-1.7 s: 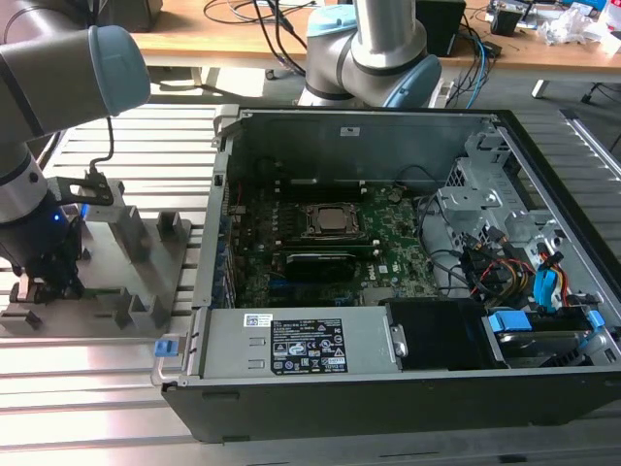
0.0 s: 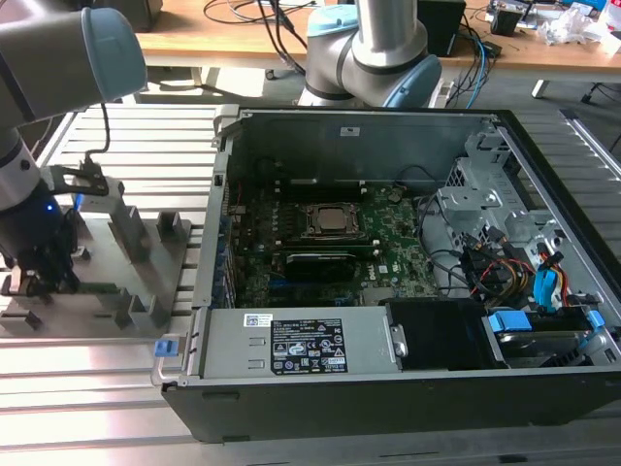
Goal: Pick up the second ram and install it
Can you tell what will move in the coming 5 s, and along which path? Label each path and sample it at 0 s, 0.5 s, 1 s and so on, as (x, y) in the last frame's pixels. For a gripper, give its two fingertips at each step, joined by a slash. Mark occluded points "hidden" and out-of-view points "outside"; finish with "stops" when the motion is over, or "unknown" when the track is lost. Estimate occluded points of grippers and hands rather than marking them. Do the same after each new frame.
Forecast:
green RAM stick: (60, 288) (56, 283) (52, 277) (48, 271) (45, 266) (41, 261) (38, 256) (34, 251) (31, 247) (22, 235) (14, 224)
gripper: (78, 299)/(77, 302) (76, 297)/(75, 299) (72, 292)/(71, 294) (68, 286)/(67, 289) (63, 280)/(62, 283) (61, 277)/(60, 280) (56, 271)/(55, 274) (52, 265)/(51, 268) (49, 261)/(48, 264) (43, 253)/(42, 256) (36, 244)/(35, 247)

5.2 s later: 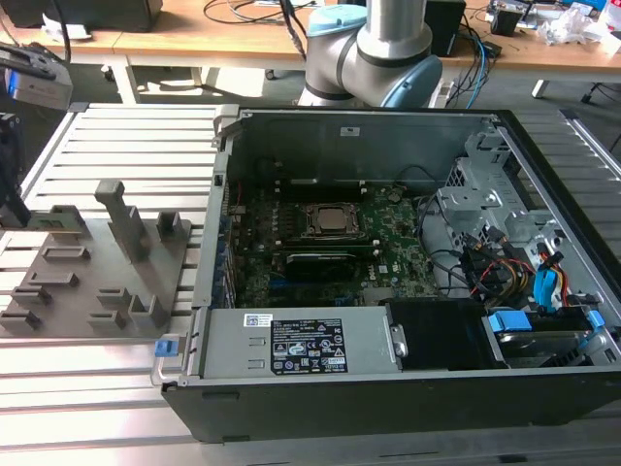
green RAM stick: (11, 220) (3, 209) (0, 200) (0, 192) (7, 184) (13, 176) (20, 167) (26, 159) (58, 159) (89, 159) (121, 158)
gripper: (33, 241)/(32, 243) (26, 231)/(25, 234) (19, 222)/(18, 225) (13, 213)/(11, 216) (6, 204)/(4, 207) (1, 186)/outside (17, 184)/(15, 187) (48, 184)/(47, 187) (74, 183)/(73, 186) (106, 182)/(105, 185) (130, 182)/(129, 185)

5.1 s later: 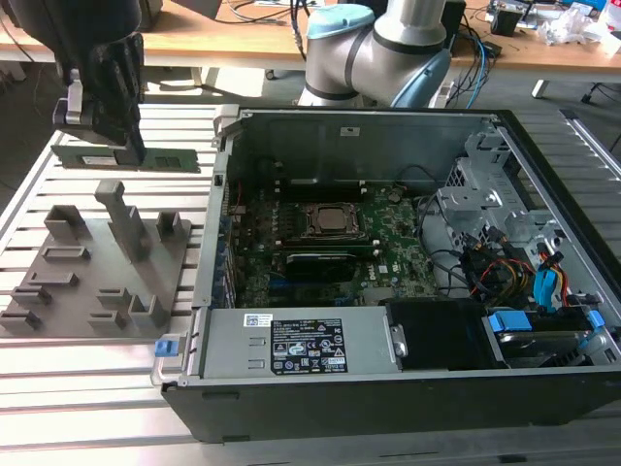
green RAM stick: (127, 158) (150, 158) (173, 158) (196, 158) (221, 158) (248, 159) (276, 159) (303, 159) (330, 159) (359, 159) (392, 159)
gripper: (135, 182)/(134, 185) (152, 181)/(152, 184) (173, 181)/(172, 184) (204, 180)/(203, 183) (231, 179)/(230, 182) (257, 179)/(257, 181) (284, 178)/(284, 180) (301, 177)/(301, 180) (332, 176)/(332, 179) (361, 176)/(361, 178) (387, 175)/(387, 177)

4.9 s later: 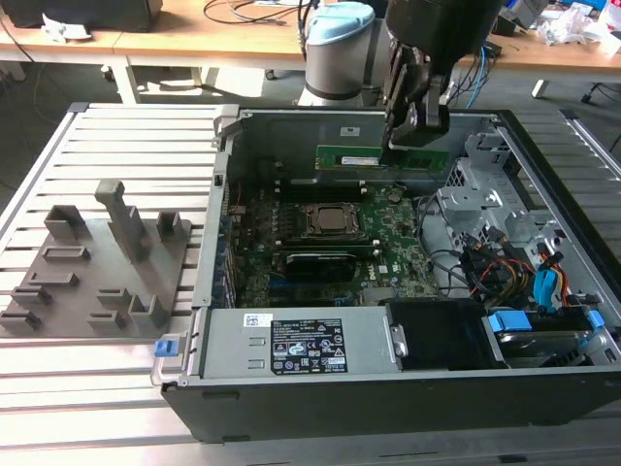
green RAM stick: (381, 159) (432, 158) (463, 158) (488, 157) (512, 155) (508, 154) (497, 154) (480, 154) (450, 156) (433, 161) (411, 171)
gripper: (382, 175)/(383, 178) (431, 173)/(431, 176) (462, 172)/(463, 174) (481, 170)/(482, 173) (509, 167)/(511, 169) (518, 159)/(519, 161) (498, 163)/(499, 165) (488, 164)/(489, 166) (449, 168)/(450, 170) (433, 172)/(433, 174) (417, 180)/(417, 183)

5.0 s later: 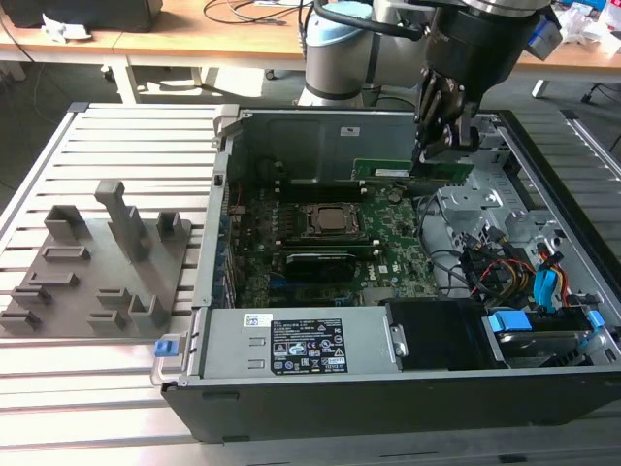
green RAM stick: (411, 171) (392, 176) (376, 184) (362, 194) (360, 198) (360, 199) (359, 198) (357, 195) (356, 197) (354, 200) (352, 203)
gripper: (417, 180)/(417, 183) (402, 185)/(402, 187) (368, 195)/(369, 198) (362, 206)/(362, 208) (361, 210)/(362, 212) (361, 210)/(361, 212) (361, 211)/(361, 213) (359, 206)/(359, 209) (356, 202)/(357, 204) (355, 210)/(355, 213) (353, 211)/(354, 213)

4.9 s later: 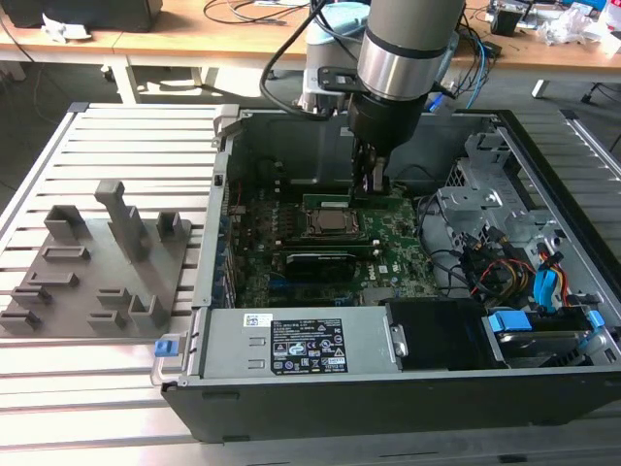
green RAM stick: (352, 203) (351, 203) (349, 203) (347, 204) (344, 205) (342, 208) (341, 213) (340, 219) (339, 224) (336, 229) (332, 233)
gripper: (354, 212)/(354, 214) (352, 210)/(352, 212) (352, 212)/(352, 214) (351, 216)/(351, 219) (349, 215)/(349, 218) (344, 215)/(344, 217) (343, 225)/(343, 227) (343, 228)/(344, 230) (343, 232)/(343, 234) (339, 234)/(339, 236) (334, 240)/(334, 242)

